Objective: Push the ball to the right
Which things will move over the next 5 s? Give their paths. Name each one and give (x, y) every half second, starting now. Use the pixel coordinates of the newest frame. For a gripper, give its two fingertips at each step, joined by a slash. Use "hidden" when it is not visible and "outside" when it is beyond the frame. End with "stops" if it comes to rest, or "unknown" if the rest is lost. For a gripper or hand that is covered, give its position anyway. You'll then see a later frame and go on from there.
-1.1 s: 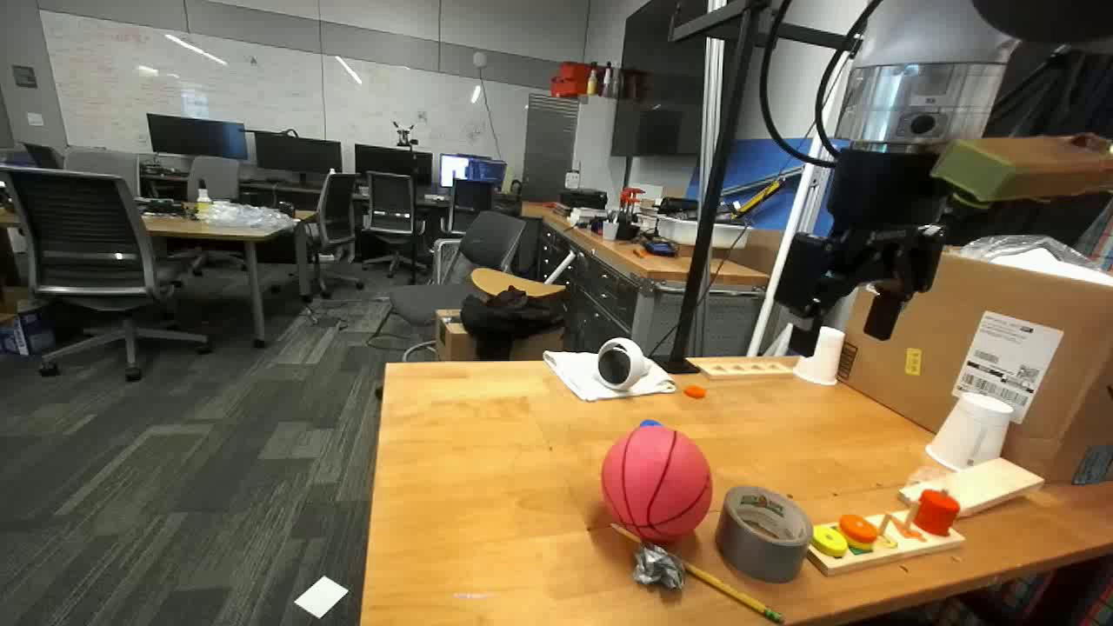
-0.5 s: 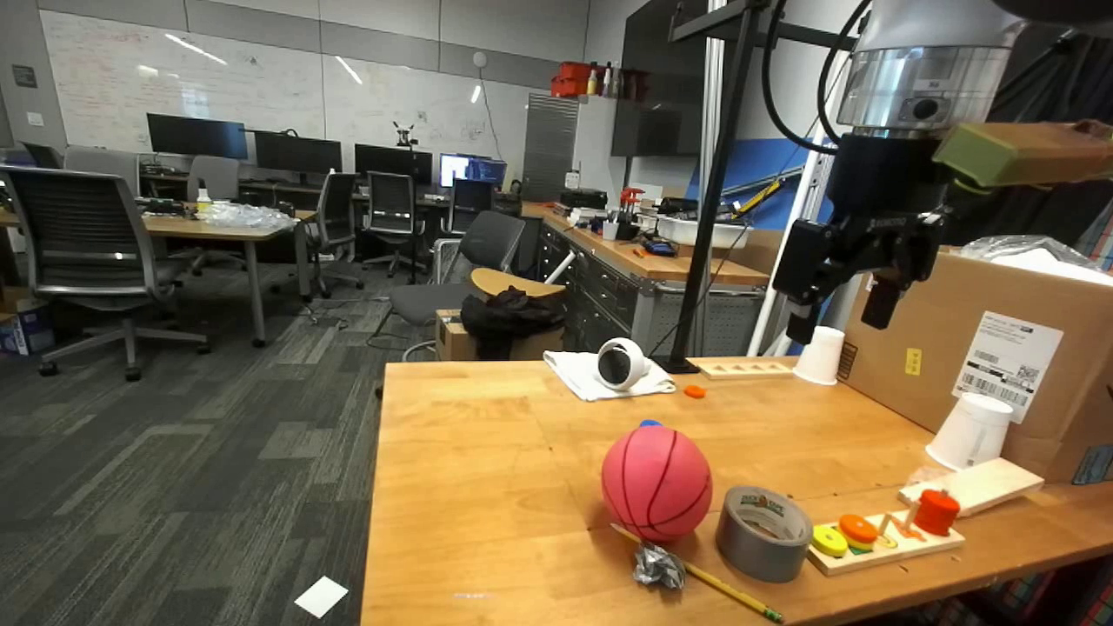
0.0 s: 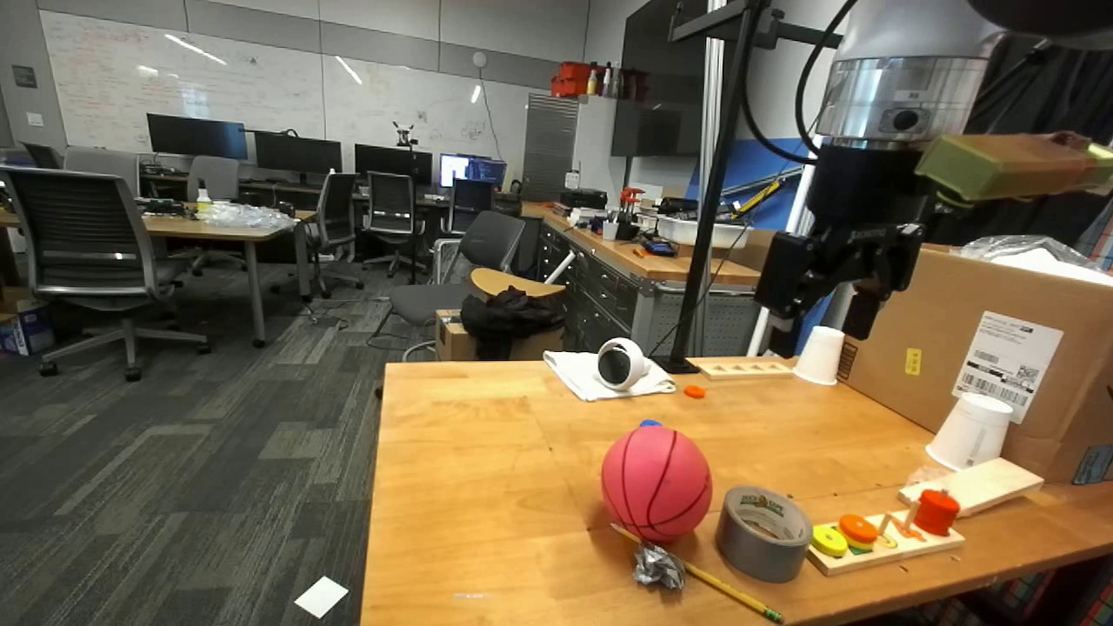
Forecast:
pink toy basketball: (657, 483) (657, 483) (657, 483) (663, 470) (657, 429) (588, 388) (543, 372) (578, 377) (613, 383) (623, 385) (605, 382)
gripper: (853, 332)/(785, 351) (705, 383)/(632, 403) (575, 493)/(495, 515) (619, 490)/(562, 508) (744, 318)/(707, 349) (649, 278)/(605, 311) (512, 374)/(453, 412) (483, 397)/(429, 436) (482, 375)/(444, 422) (473, 386)/(446, 433) (532, 397)/(509, 430)

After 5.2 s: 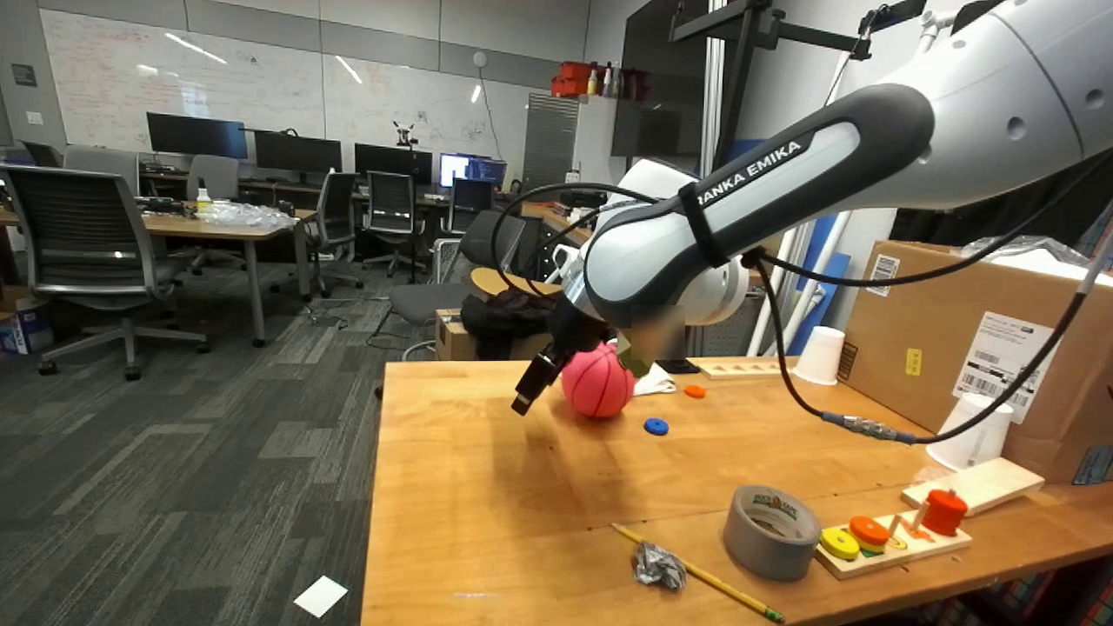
pink toy basketball: (598, 381) (604, 385) (642, 388) (618, 386) (594, 385) (603, 386) (625, 385) (651, 387) (686, 389) (744, 389) (815, 389)
gripper: (544, 384)/(519, 413) (553, 370)/(522, 393) (648, 340)/(619, 368) (745, 218)/(718, 264) (595, 253)/(557, 305) (460, 350)/(415, 406) (465, 380)/(429, 422) (574, 370)/(546, 399) (714, 345)/(687, 374) (801, 290)/(775, 332) (723, 290)/(693, 343)

